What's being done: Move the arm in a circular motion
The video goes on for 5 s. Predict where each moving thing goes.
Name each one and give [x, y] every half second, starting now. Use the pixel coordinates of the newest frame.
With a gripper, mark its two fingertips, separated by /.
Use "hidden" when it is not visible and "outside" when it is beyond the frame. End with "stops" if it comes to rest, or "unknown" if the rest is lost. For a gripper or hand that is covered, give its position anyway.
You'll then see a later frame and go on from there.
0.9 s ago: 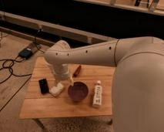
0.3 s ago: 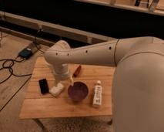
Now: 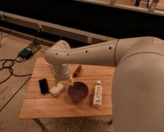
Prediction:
robot's right gripper: [57, 87]/[73, 85] [57, 87]/[73, 85] [57, 87]/[73, 85] [57, 87]/[73, 85] [60, 88]/[76, 87] [76, 82]/[91, 82] [84, 71]/[98, 71] [76, 63]/[89, 62] [62, 65]/[75, 62] [50, 75]/[63, 69] [52, 88]/[66, 81]

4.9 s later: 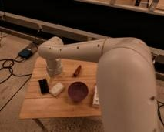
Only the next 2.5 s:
robot's right gripper: [50, 86]/[64, 78] [64, 90]/[78, 84] [81, 79]/[95, 76] [83, 67]/[96, 65] [70, 63]/[83, 60] [55, 71]/[67, 65]

